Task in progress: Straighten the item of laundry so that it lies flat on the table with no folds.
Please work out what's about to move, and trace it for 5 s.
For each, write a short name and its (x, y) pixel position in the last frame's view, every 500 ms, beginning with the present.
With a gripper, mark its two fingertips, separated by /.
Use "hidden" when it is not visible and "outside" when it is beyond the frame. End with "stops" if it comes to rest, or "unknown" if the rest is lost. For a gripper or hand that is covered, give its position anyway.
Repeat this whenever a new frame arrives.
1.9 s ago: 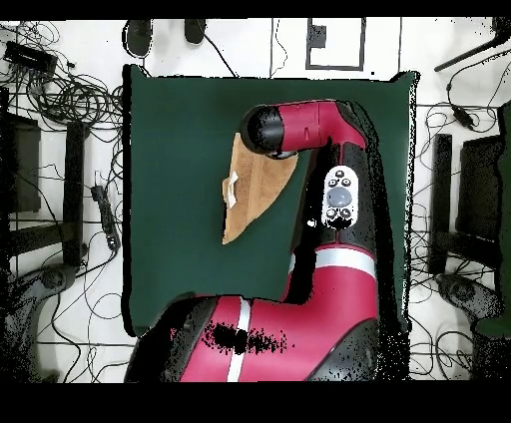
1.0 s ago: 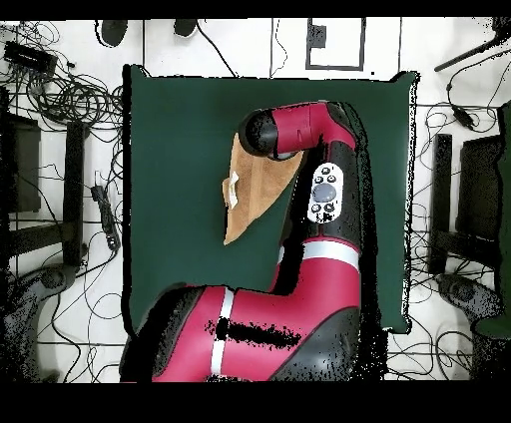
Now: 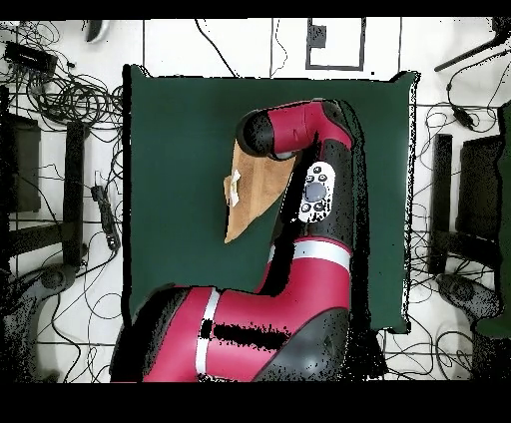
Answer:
tan towel: (261, 168) (265, 164) (266, 161) stops
gripper: (309, 128)/(309, 128) (313, 122)/(313, 122) (313, 116)/(313, 116) (311, 116)/(319, 114) (306, 116)/(321, 113) (302, 112)/(317, 110) (303, 102)/(319, 102) (300, 92)/(316, 92) (296, 87)/(312, 88) (289, 86)/(306, 88) (278, 94)/(294, 97)

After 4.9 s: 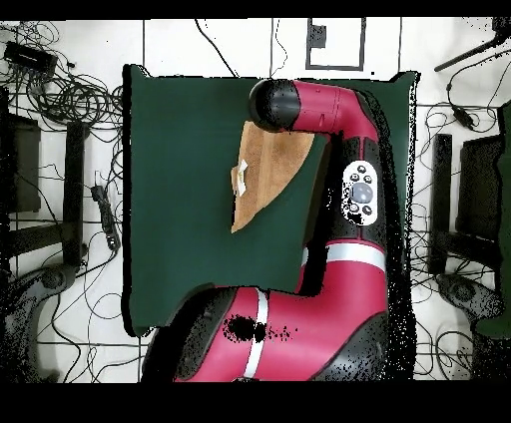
gripper: (280, 93)/(296, 96) (273, 103)/(289, 106) (268, 113)/(284, 116) (268, 111)/(284, 114) (266, 113)/(283, 116) (264, 118)/(280, 121) (262, 122)/(278, 125) (256, 128)/(273, 131) (249, 130)/(265, 133) (247, 131)/(263, 134) (246, 134)/(262, 137)

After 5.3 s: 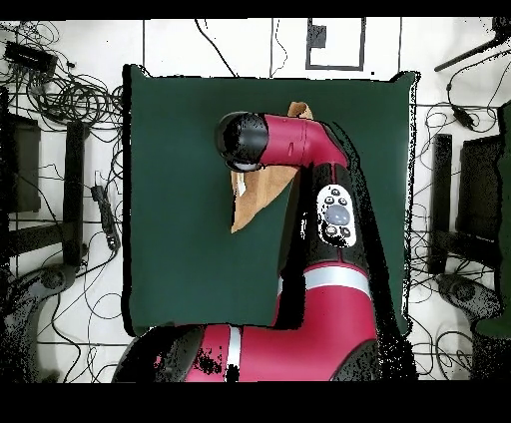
gripper: (245, 143)/(261, 146) (243, 154)/(259, 157) (242, 162)/(258, 164) (238, 170)/(254, 172) (234, 169)/(250, 172) (235, 165)/(251, 167) (235, 167)/(251, 168) (234, 176)/(249, 178) stops

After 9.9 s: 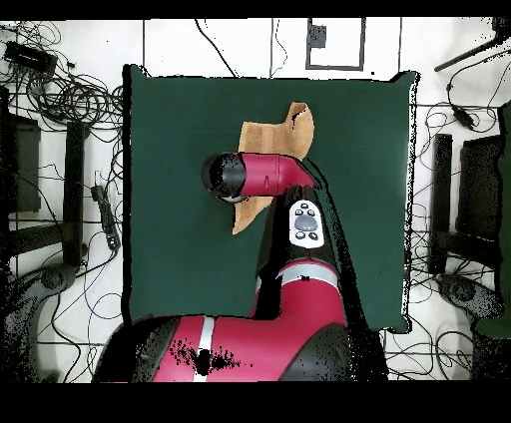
tan towel: (267, 160) (267, 160) (267, 160) (266, 160) (266, 160) (263, 161) (256, 162) stops
gripper: (234, 176)/(249, 178) (233, 177)/(248, 178) (237, 177)/(247, 178) (244, 178)/(244, 178) (244, 178)/(244, 178) (243, 178)/(243, 178) (234, 179)/(234, 179) (228, 179)/(228, 179) (227, 178)/(230, 178) (221, 177)/(236, 179) (221, 177)/(236, 178)

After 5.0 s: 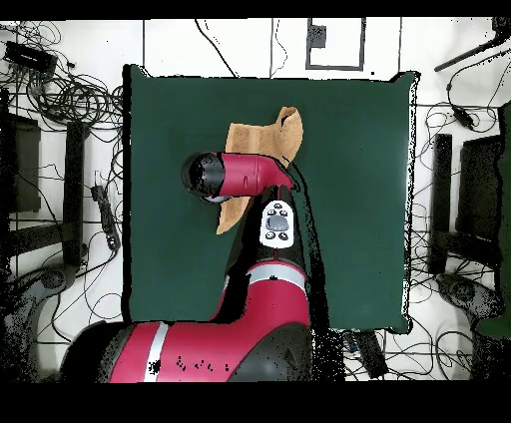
gripper: (221, 177)/(236, 178) (221, 177)/(236, 178) (221, 177)/(236, 178) (222, 177)/(237, 179) (224, 179)/(239, 180) (231, 177)/(234, 177) (233, 174)/(233, 174) (233, 175)/(233, 175) (233, 175)/(233, 175) (229, 174)/(230, 175) (222, 175)/(222, 175)

